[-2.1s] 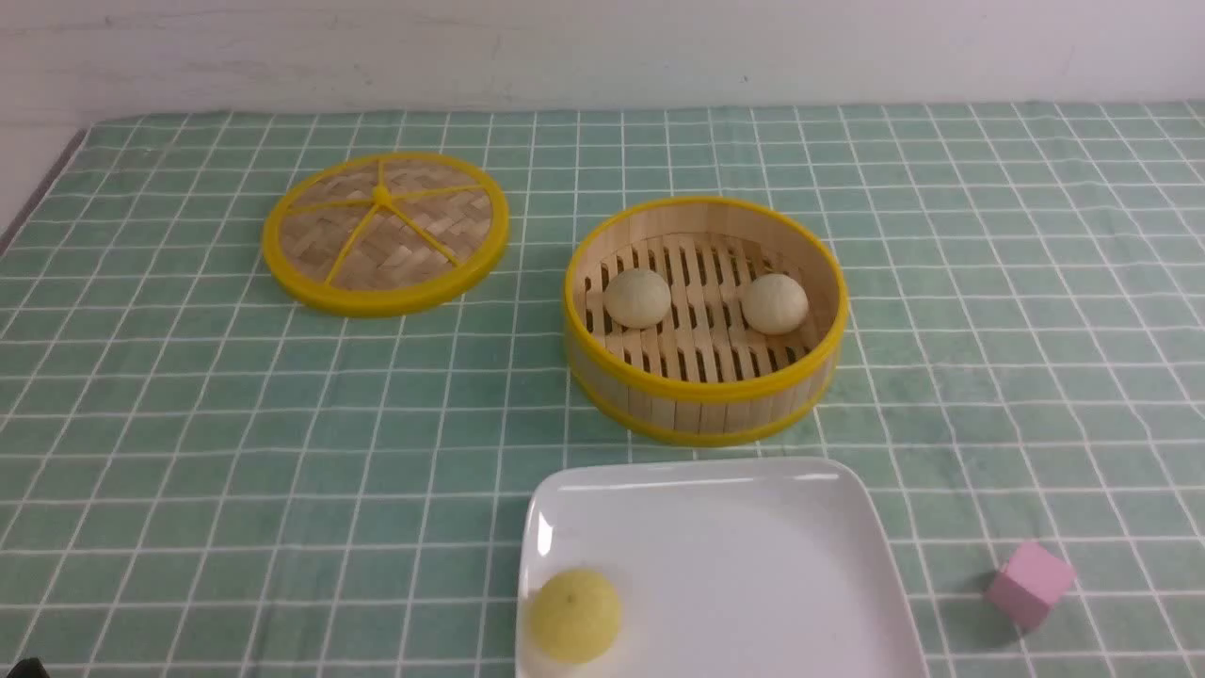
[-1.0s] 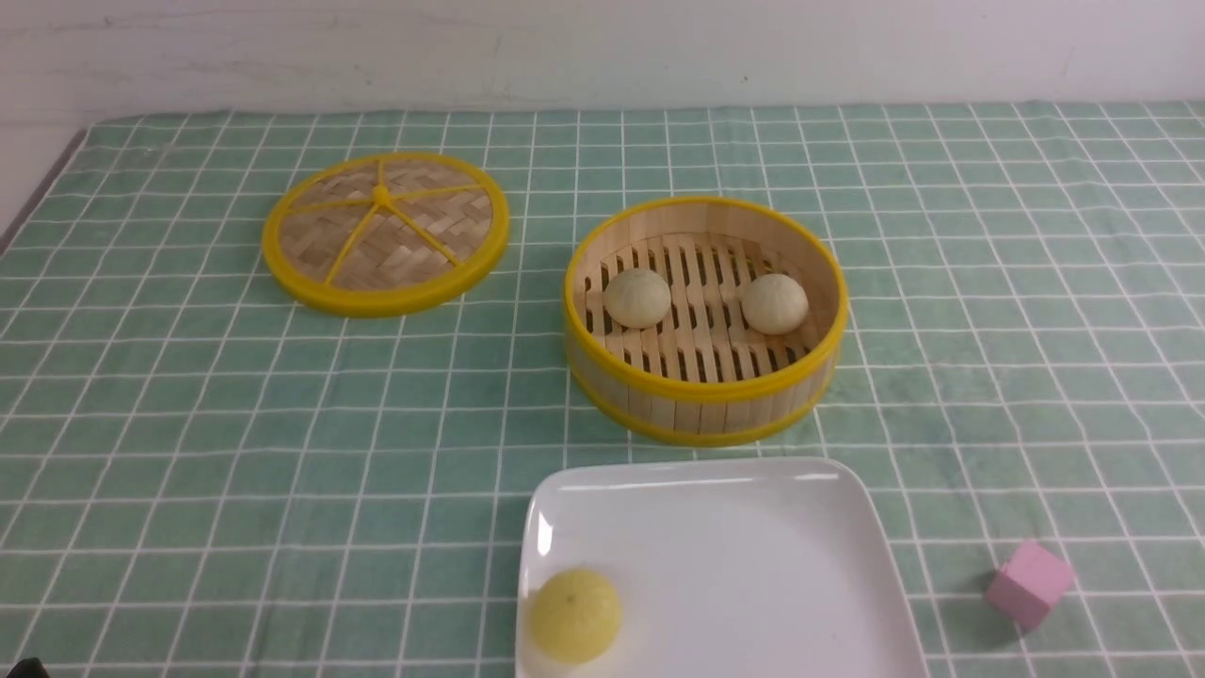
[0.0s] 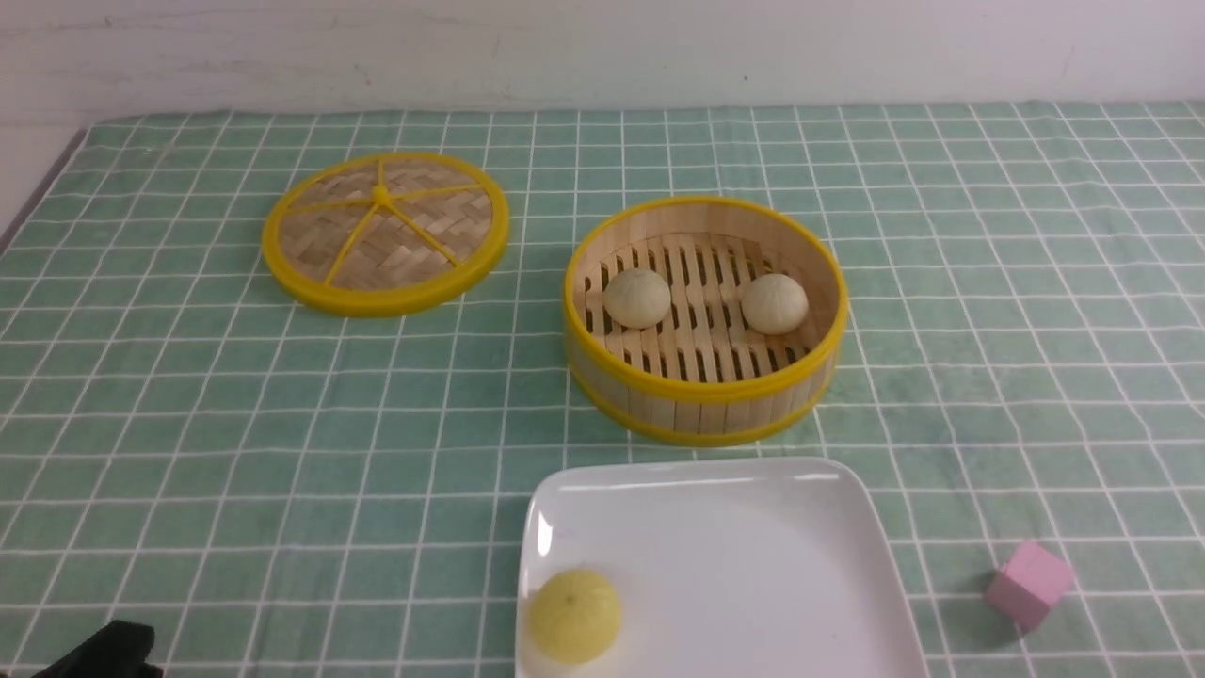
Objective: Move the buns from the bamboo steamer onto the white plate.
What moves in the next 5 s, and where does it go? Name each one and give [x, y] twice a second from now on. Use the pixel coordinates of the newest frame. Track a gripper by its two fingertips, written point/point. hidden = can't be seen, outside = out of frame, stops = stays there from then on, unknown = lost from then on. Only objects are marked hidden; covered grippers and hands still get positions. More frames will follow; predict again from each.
beige bun: [774, 303] [774, 303] [774, 303] [774, 304] [775, 307] [809, 320] [891, 347] [815, 541] [808, 553] stops
robot's left gripper: [140, 672]/[134, 637] [123, 596]/[125, 595] outside outside [243, 666]/[249, 664] [244, 675]/[252, 672] [248, 676]/[259, 674] [249, 675]/[262, 671] [248, 653]/[264, 648] [280, 453]/[280, 453] [554, 327]/[586, 321]
robot's right gripper: outside outside [1022, 550]/[1024, 550] [780, 316]/[790, 313] [762, 303]/[797, 283] [776, 312]/[780, 311] [898, 343]/[903, 341] [809, 544]/[827, 532] [914, 495]/[962, 462] [1170, 600]/[1170, 600] [1188, 590]/[1188, 590]

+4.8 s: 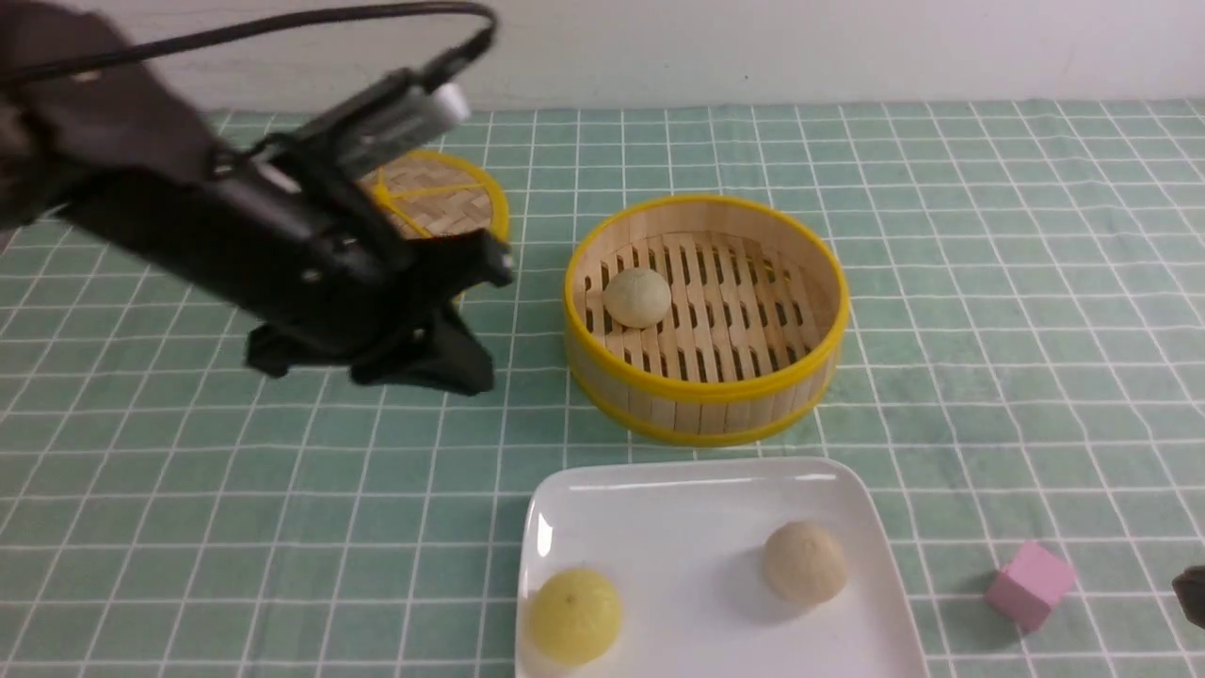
beige bun: [636, 298] [636, 298] [636, 303] [622, 195] [681, 420] [715, 563] [714, 570] stops
robot's left gripper: [475, 378]/[479, 376] [616, 267]/[671, 266] [635, 299]/[650, 300] [613, 117]/[618, 117] [677, 479]/[683, 480] [693, 537]/[742, 552] [691, 385]/[734, 397] [704, 390]/[704, 390] [701, 404]/[702, 405] [698, 415]/[702, 416] [697, 415]/[703, 416]
robot's right gripper: [1187, 593]/[1187, 593] [1187, 591]/[1188, 590] [1182, 586]/[1184, 585] [1179, 583]/[1182, 582] [1178, 583]/[1182, 580] [1181, 586]/[1186, 582] outside outside outside outside outside

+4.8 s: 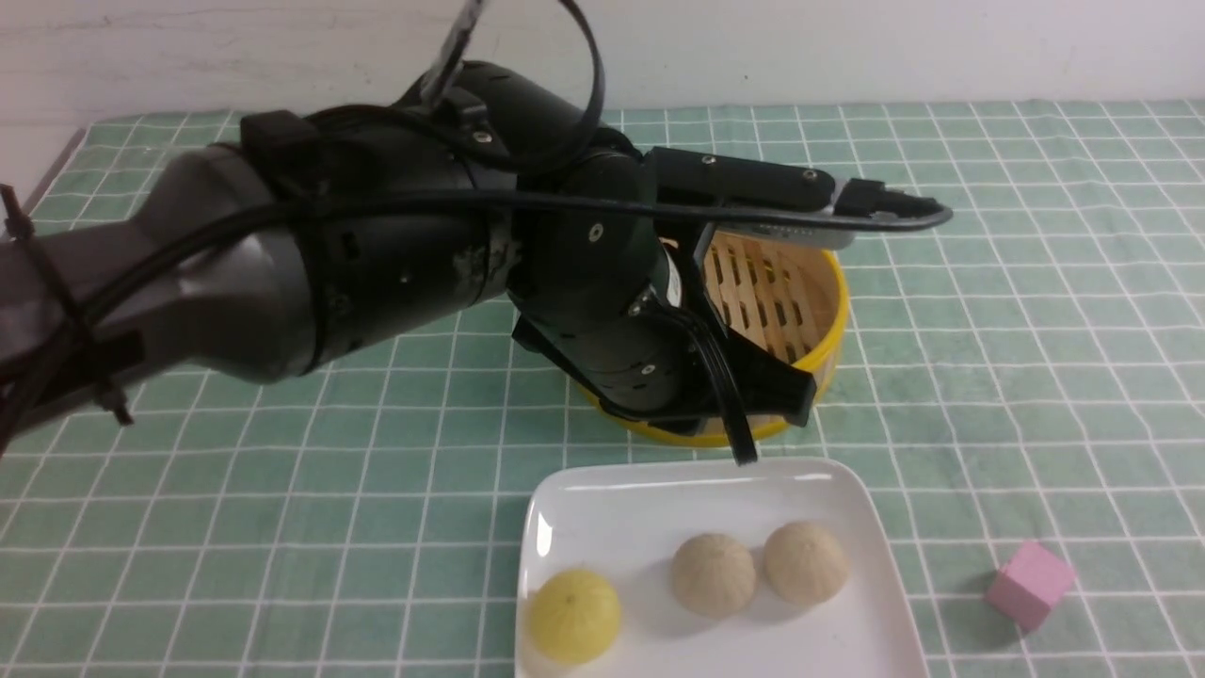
robot's left gripper: [698, 415]/[702, 416] [674, 384]/[681, 386] [520, 218]/[529, 220] [82, 244]/[84, 244] outside [4, 656]/[5, 656] [101, 484]/[103, 485] [124, 500]/[128, 502] [26, 592]/[35, 591] outside outside

